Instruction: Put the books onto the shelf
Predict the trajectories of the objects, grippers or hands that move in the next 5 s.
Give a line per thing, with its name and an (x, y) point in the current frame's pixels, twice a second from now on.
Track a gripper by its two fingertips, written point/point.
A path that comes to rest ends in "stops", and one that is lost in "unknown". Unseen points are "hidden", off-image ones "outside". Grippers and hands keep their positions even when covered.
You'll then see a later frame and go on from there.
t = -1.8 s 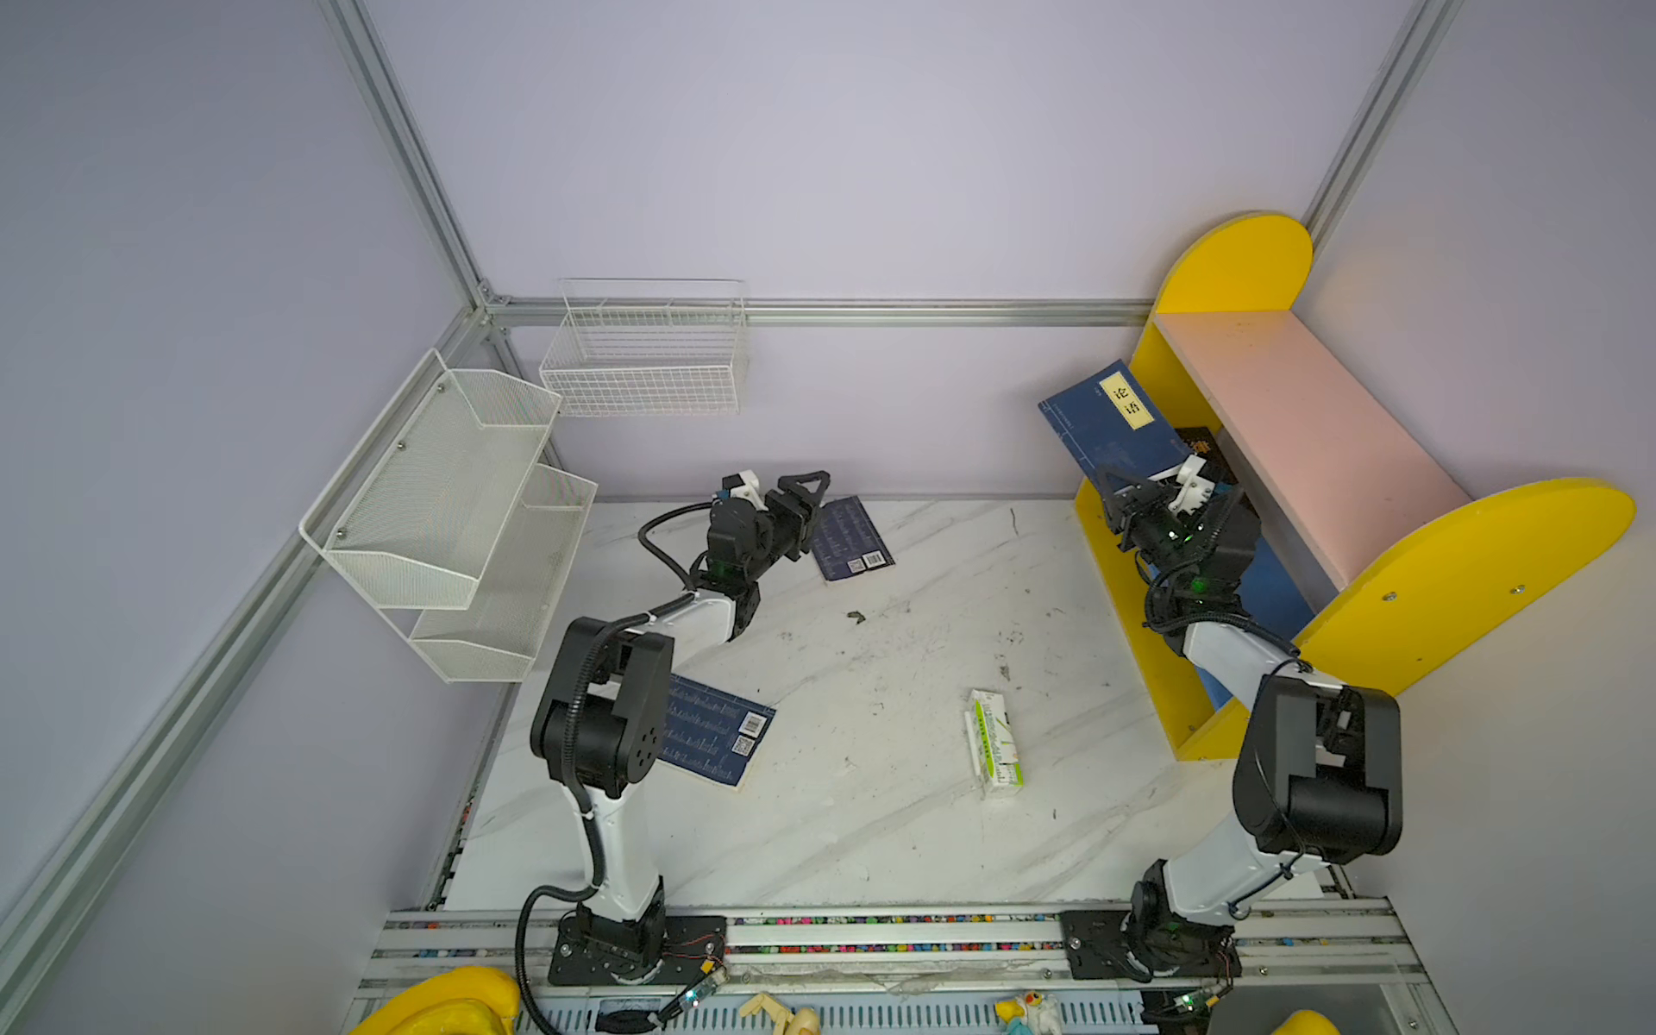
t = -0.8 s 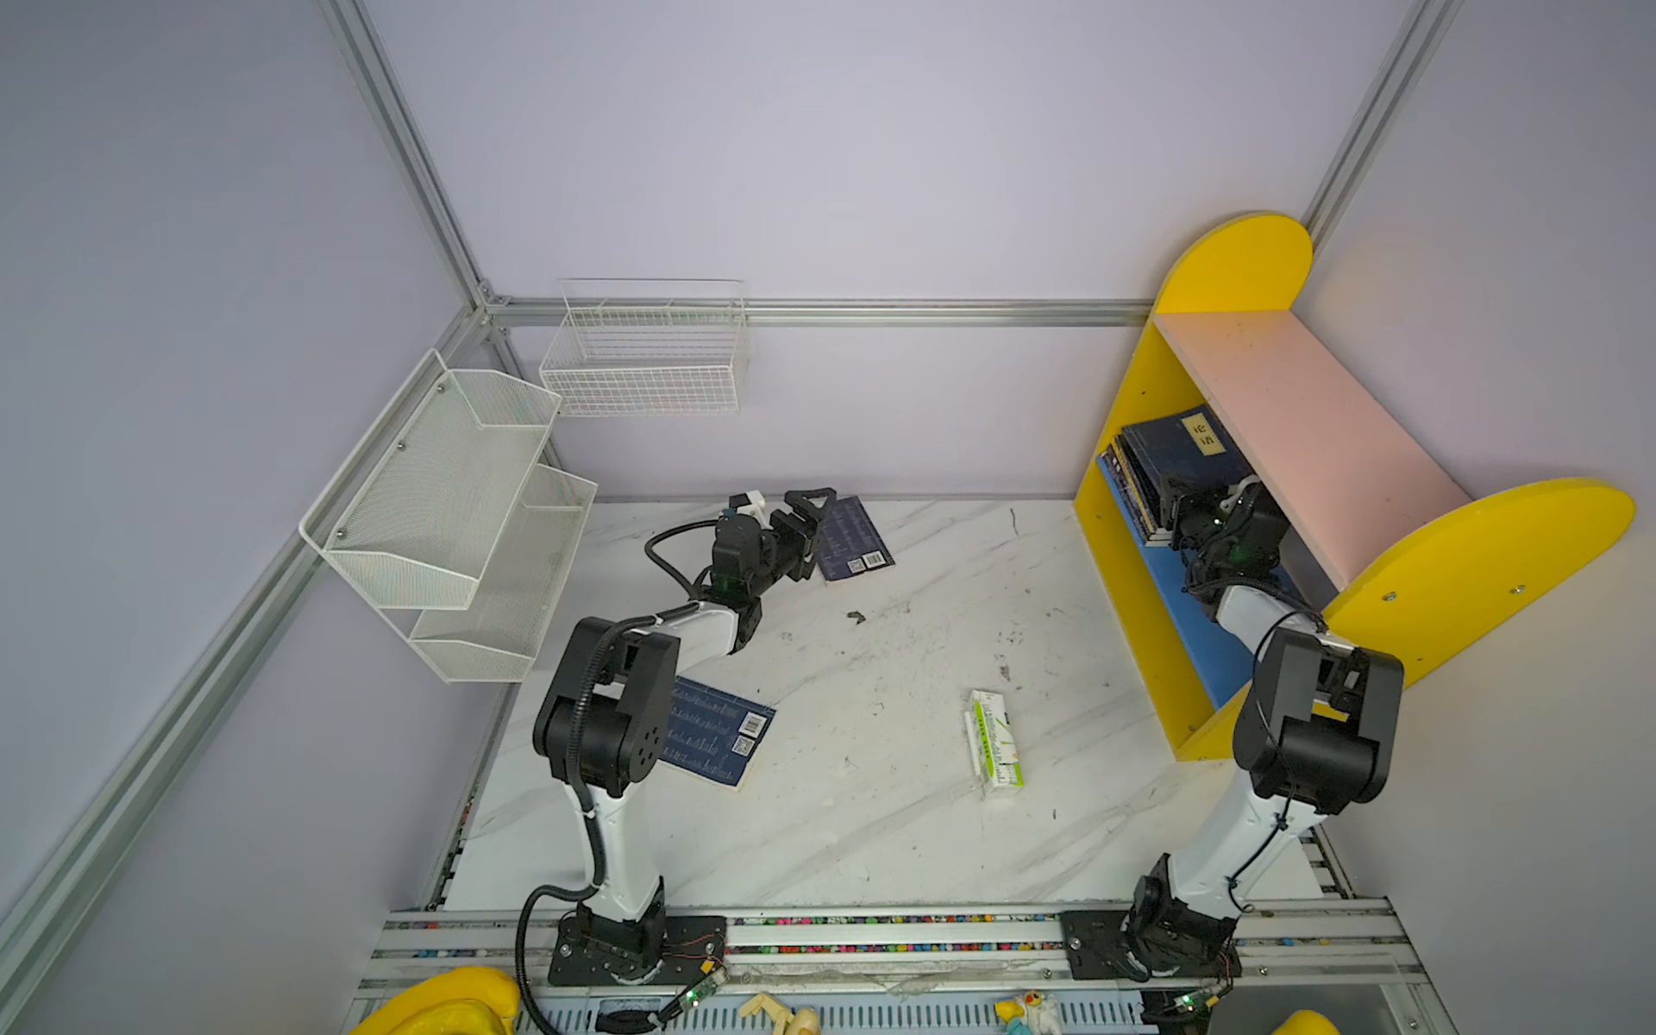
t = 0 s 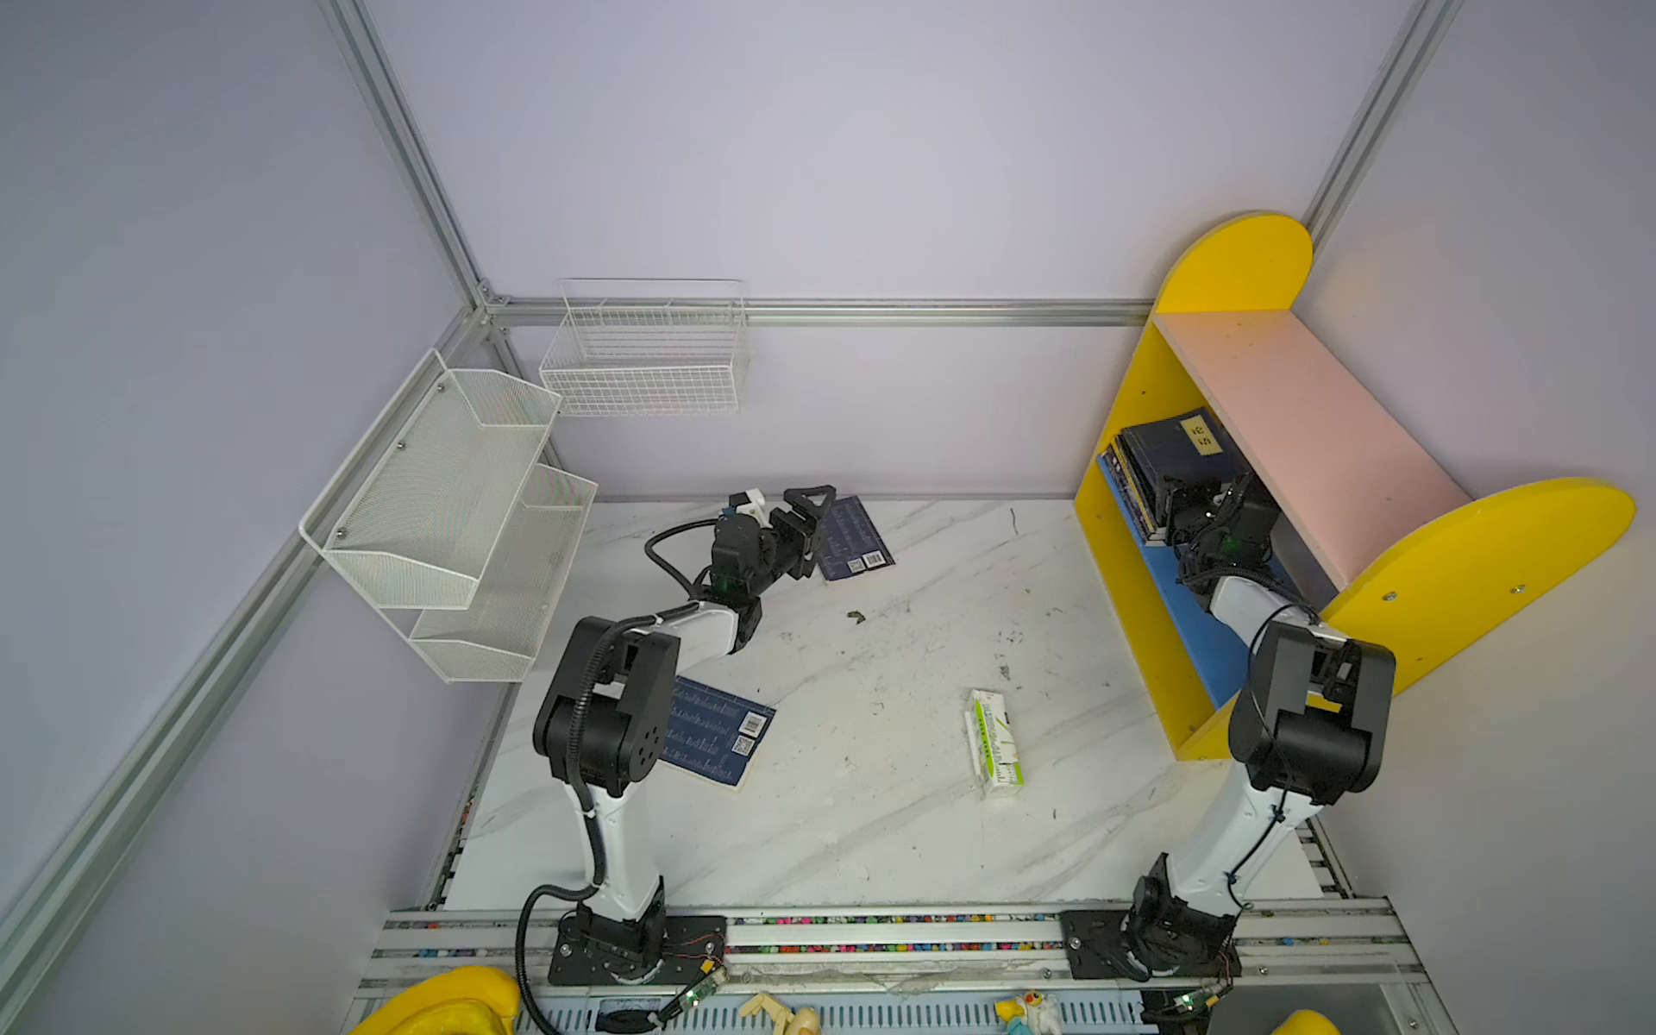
robot's right gripper: (1159, 473)/(1158, 479) (1156, 473)/(1155, 483) (1157, 462)/(1154, 495) (1153, 465)/(1155, 506) (1153, 466)/(1158, 506) (1157, 481)/(1165, 516) (1170, 478)/(1174, 500) (1139, 470)/(1141, 484) stops

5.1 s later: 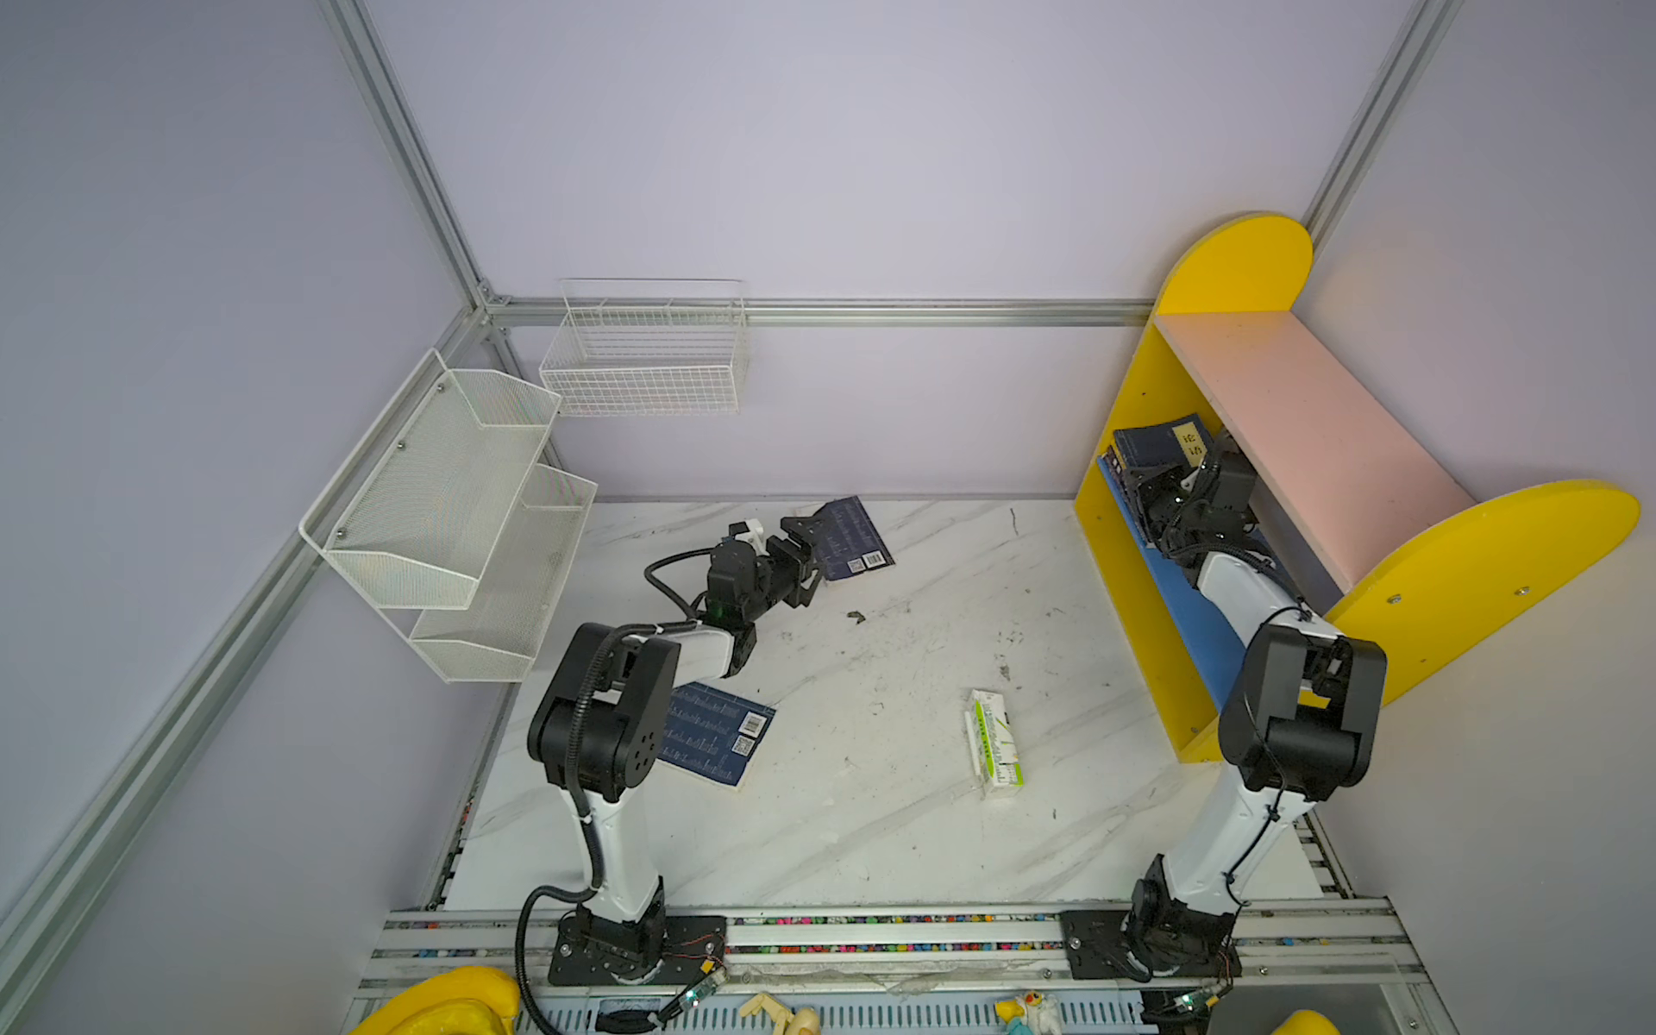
dark navy book: (846, 538) (846, 538) (846, 538) (846, 538) (846, 538) (846, 538) (846, 538) (846, 538) (847, 540) (854, 549) (876, 571)
robot's left gripper: (824, 563)/(830, 520) (823, 566)/(830, 523) (824, 565)/(830, 522) (824, 564)/(830, 521) (820, 566)/(825, 523) (822, 565)/(825, 522) (816, 579)/(834, 536) (800, 580)/(835, 544) (807, 567)/(842, 533) (830, 576)/(859, 545) (848, 606)/(877, 573)
robot's right gripper: (1126, 469)/(1130, 483) (1115, 461)/(1120, 475) (1122, 465)/(1128, 479) (1125, 463)/(1131, 476) (1123, 461)/(1130, 475) (1105, 417)/(1105, 435) (998, 434)/(1005, 450) (908, 510)/(929, 522) (865, 538)/(885, 547) (861, 577)/(876, 586) (873, 584)/(890, 594)

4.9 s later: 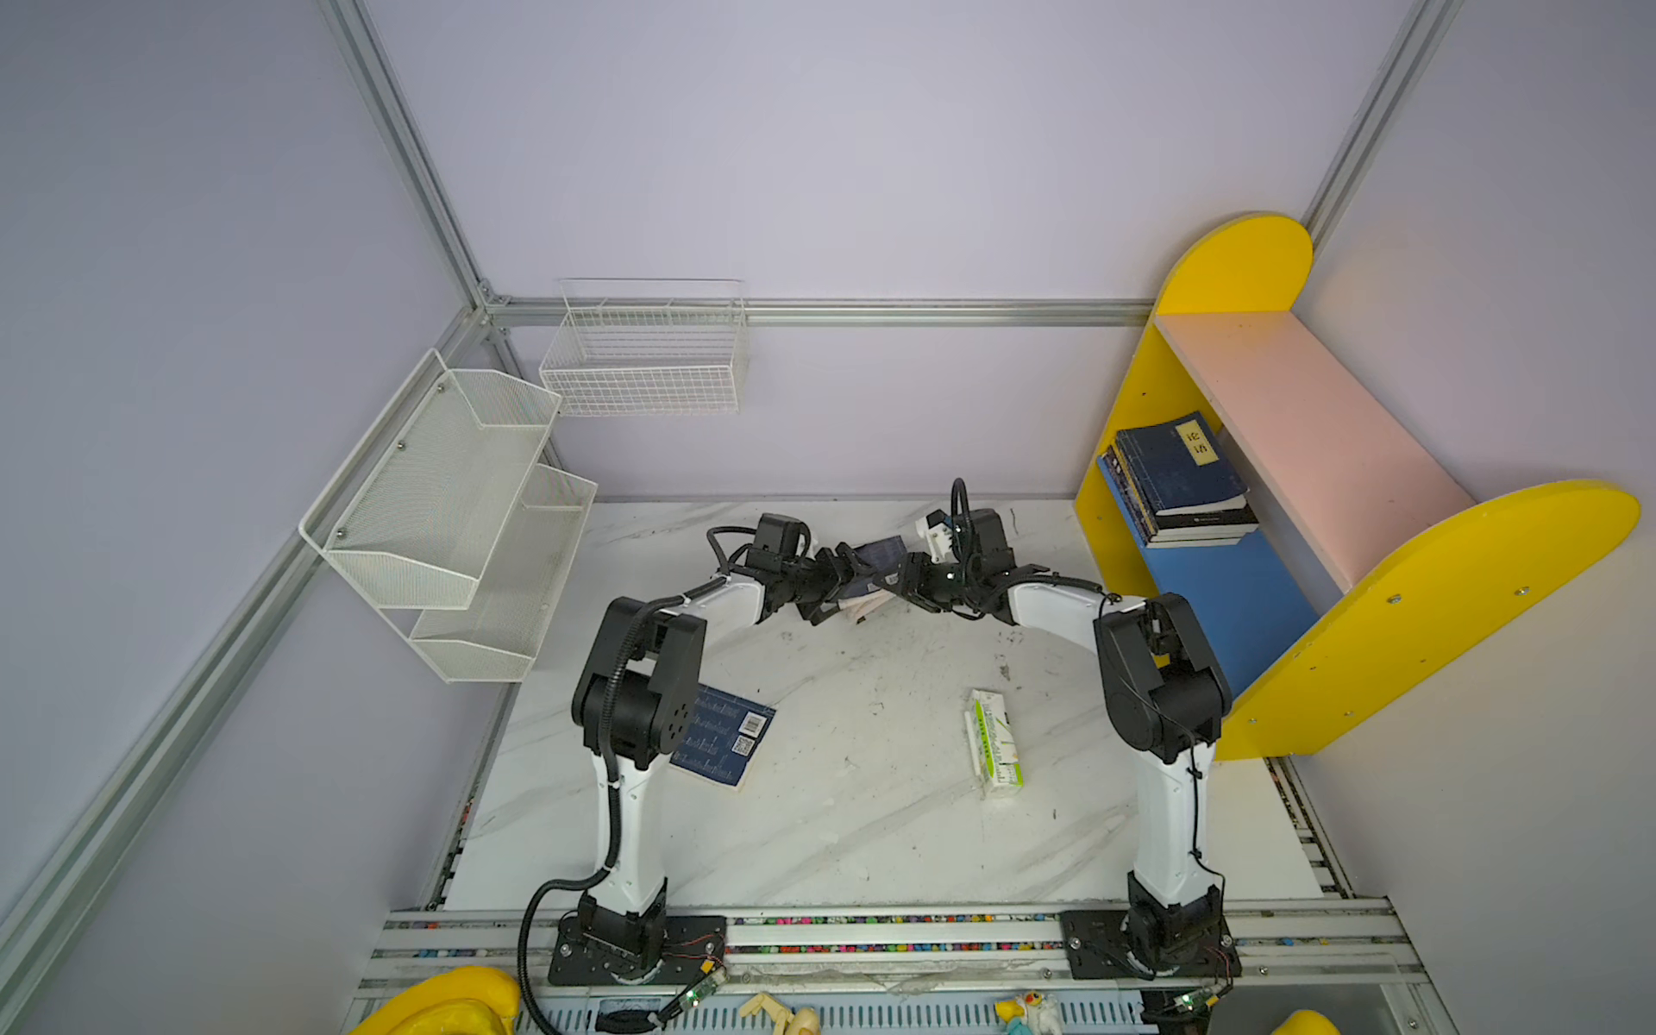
dark navy book: (875, 572) (882, 567) (913, 458) (879, 512) (866, 537) (854, 534) (843, 486) (845, 455) (862, 459) (873, 462) (991, 430)
robot's left gripper: (848, 602)/(877, 570) (840, 614)/(870, 578) (820, 552)/(847, 512) (831, 546)/(857, 503) (844, 546)/(856, 527) (843, 547)/(845, 544) (826, 492)/(828, 489) (834, 455)/(835, 453) (849, 462)/(850, 460) (850, 459)/(852, 455) (817, 473)/(829, 446)
robot's right gripper: (871, 581)/(890, 591) (897, 586)/(901, 588) (927, 506)/(933, 505) (895, 562)/(901, 558) (866, 575)/(871, 570) (853, 593)/(886, 563) (925, 524)/(950, 545) (906, 515)/(896, 541) (891, 496)/(882, 515) (886, 496)/(885, 500) (1000, 474)/(999, 478)

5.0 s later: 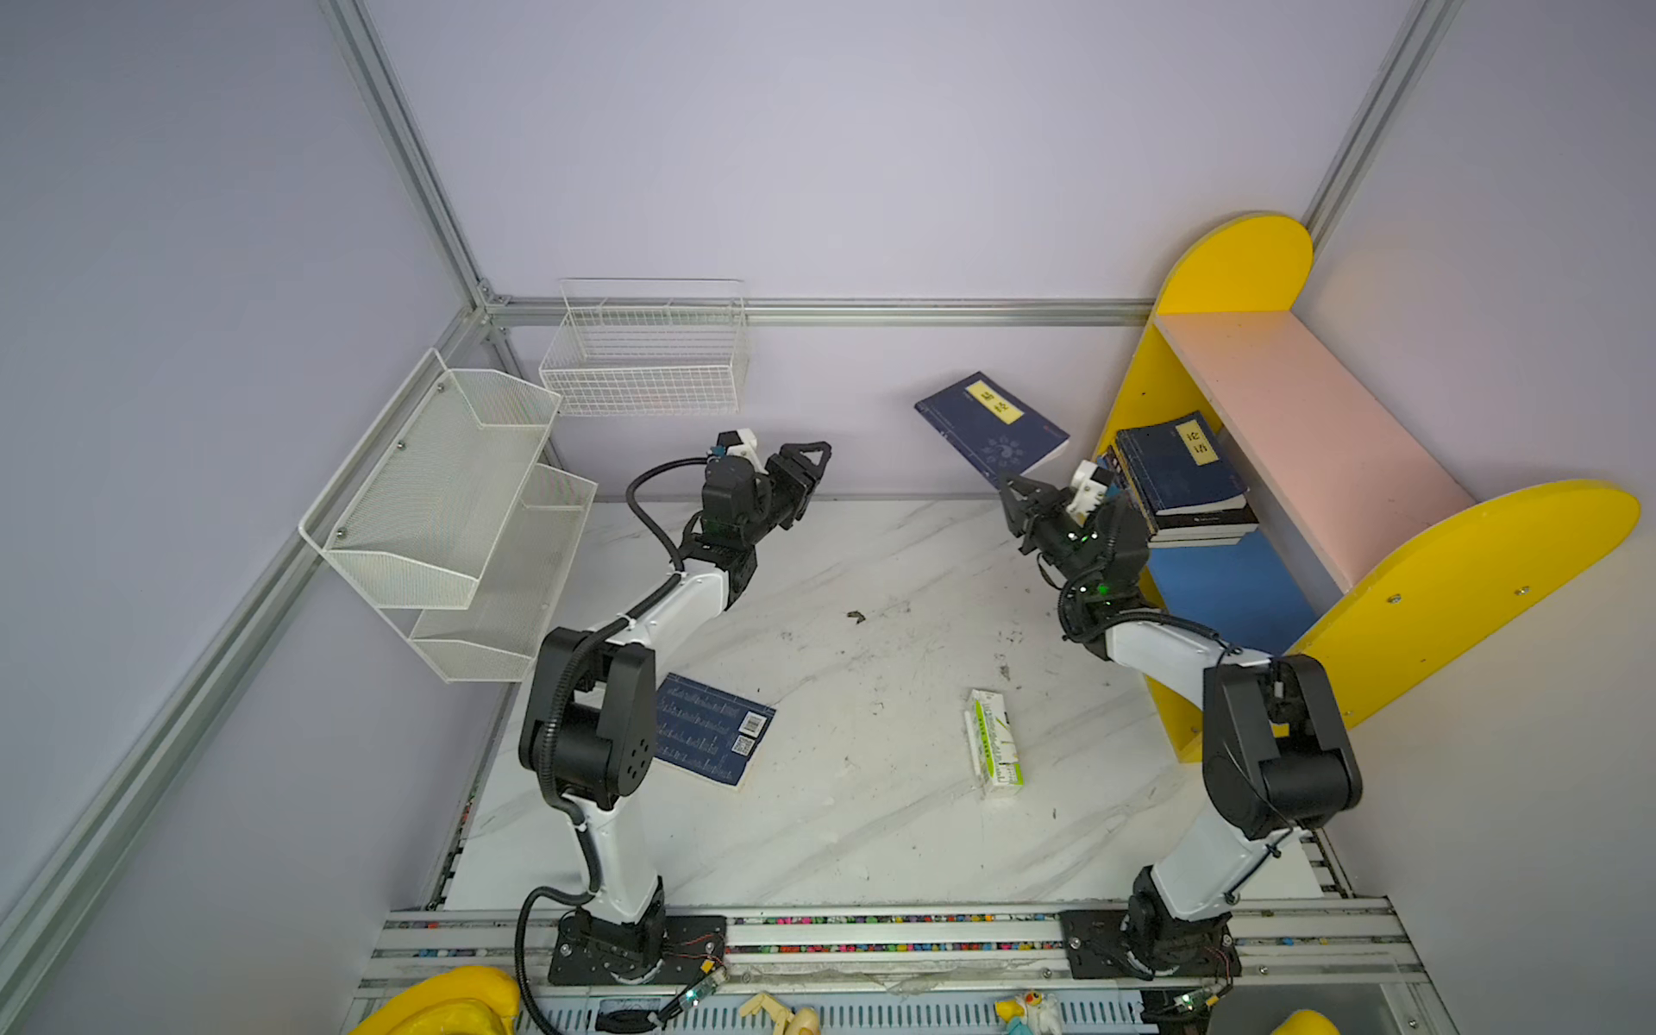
dark navy book: (991, 430) (1149, 430) (1170, 445) stops
robot's left gripper: (817, 473)/(829, 446) (807, 477)/(819, 450) (808, 478)/(819, 451) (805, 499)/(816, 472) (798, 499)/(809, 471) (798, 501)/(809, 473) stops
robot's right gripper: (1000, 474)/(999, 478) (1140, 466)/(1140, 471) (1178, 486)/(1178, 491) (1179, 486)/(1179, 491) (1176, 481)/(1176, 486) stops

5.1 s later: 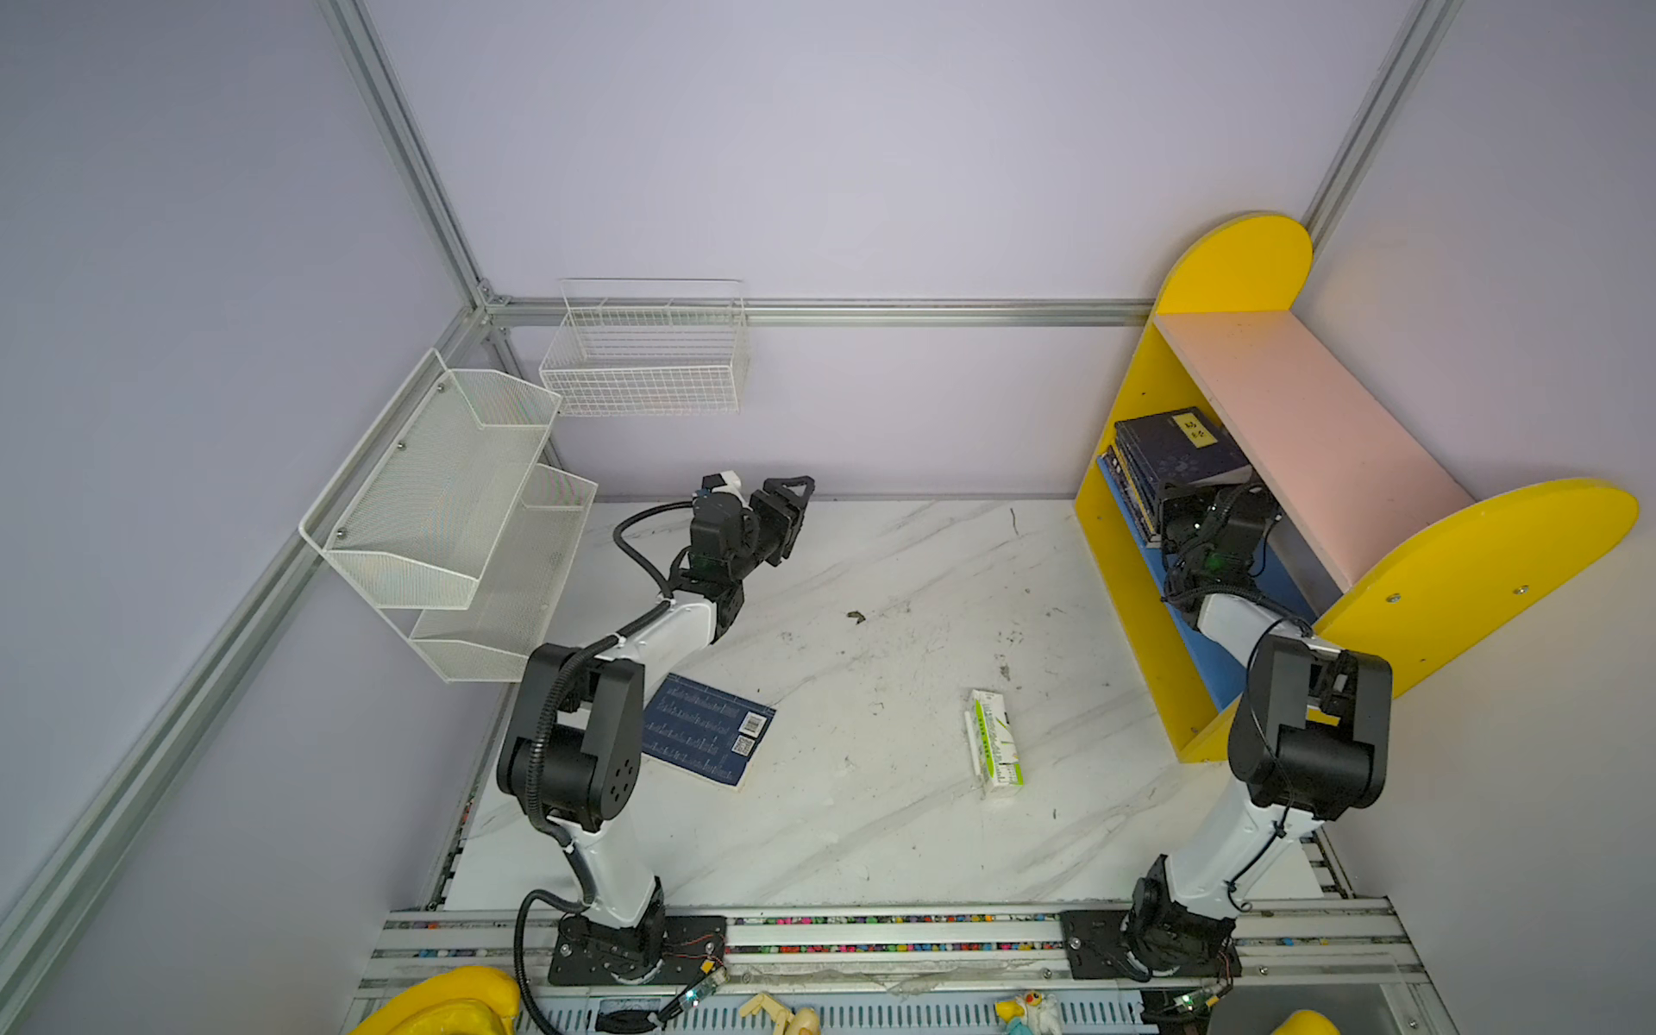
robot's left gripper: (801, 513)/(811, 481) (801, 516)/(811, 483) (804, 517)/(812, 484) (804, 523)/(813, 490) (802, 522)/(811, 488) (803, 522)/(811, 488) (802, 524)/(810, 490) (799, 525)/(807, 490) (797, 524)/(805, 490) (787, 545)/(799, 506) (703, 603)/(732, 552)
robot's right gripper: (1164, 480)/(1164, 485) (1163, 476)/(1163, 492) (1161, 465)/(1162, 495) (1164, 468)/(1167, 500) (1170, 477)/(1175, 510) (1154, 491)/(1157, 508) (1127, 469)/(1130, 481) (1130, 467)/(1133, 477) (1136, 470)/(1140, 480) (1107, 455)/(1117, 476) (953, 463)/(971, 479)

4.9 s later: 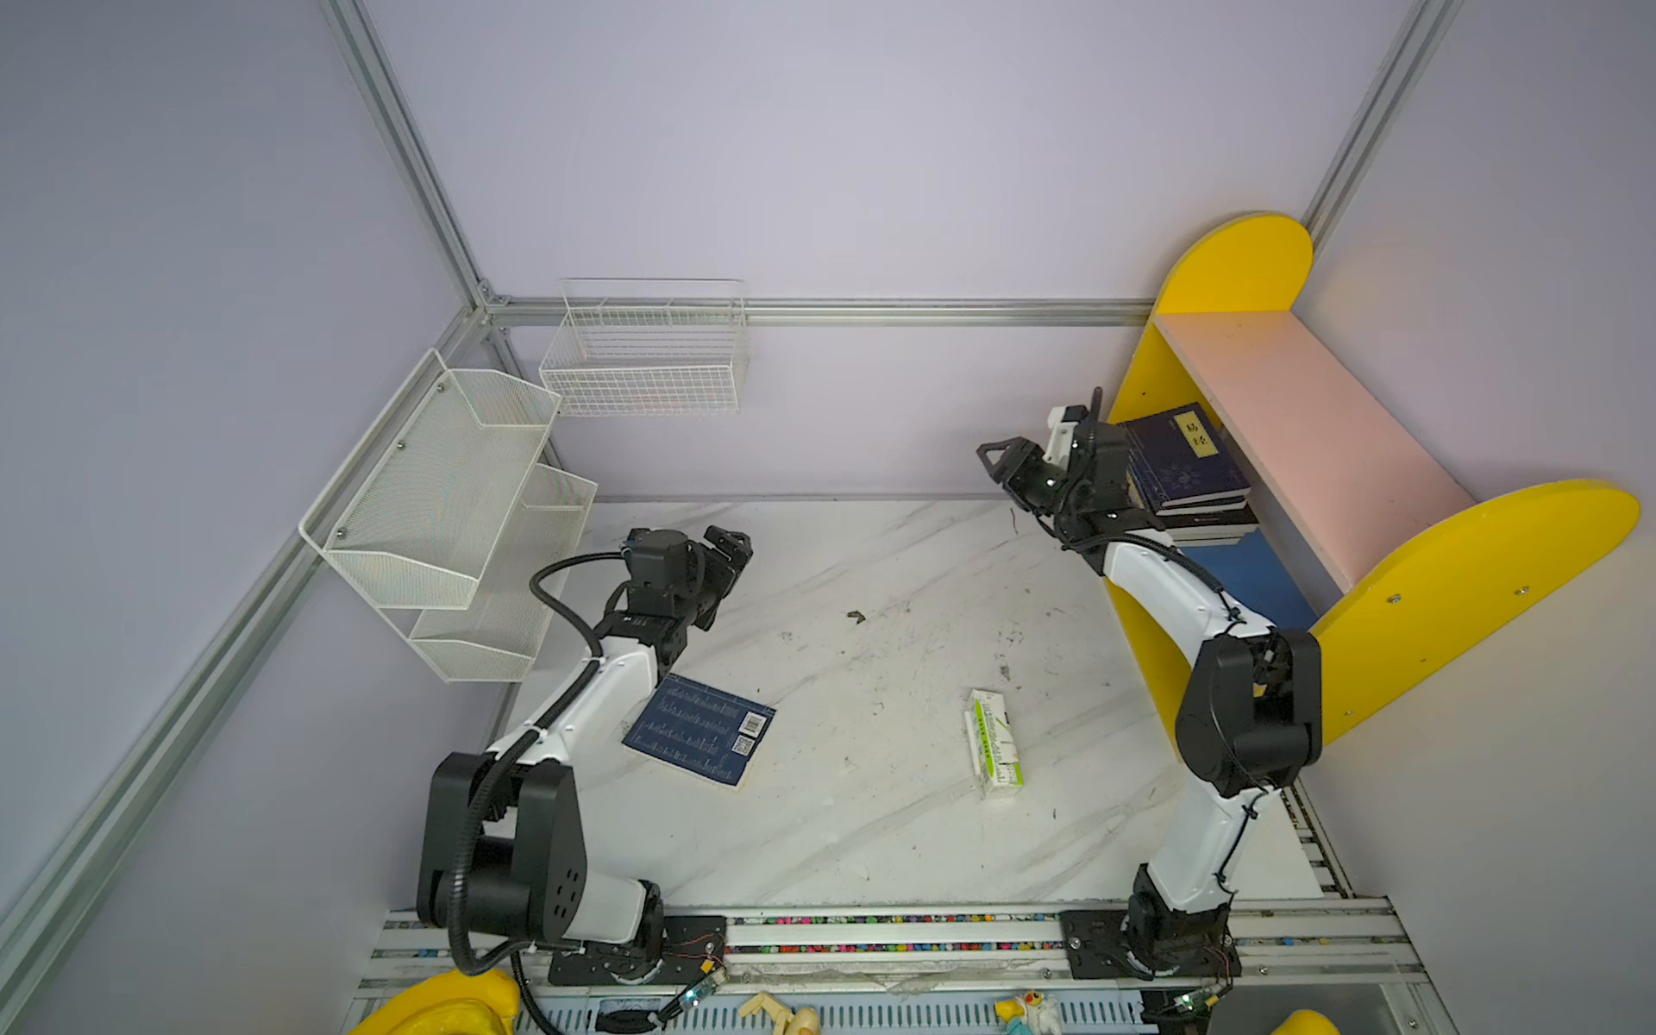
blue book with QR codes: (701, 727) (701, 727) (701, 727) (728, 692) (838, 638) (870, 626) (877, 626) (877, 625) (875, 604) stops
robot's left gripper: (718, 589)/(746, 539) (665, 710)/(698, 652) (662, 782)/(695, 719) (685, 740)/(718, 683) (804, 637)/(840, 599) (818, 643)/(850, 604) (835, 637)/(864, 596) stops
robot's right gripper: (978, 450)/(995, 467) (800, 579)/(823, 580) (763, 635)/(785, 629) (754, 662)/(775, 655) (865, 624)/(888, 629) (882, 612)/(908, 622) (850, 610)/(870, 623) (893, 602)/(924, 611) (861, 609)/(883, 622) (871, 570)/(881, 580) (861, 581)/(880, 593)

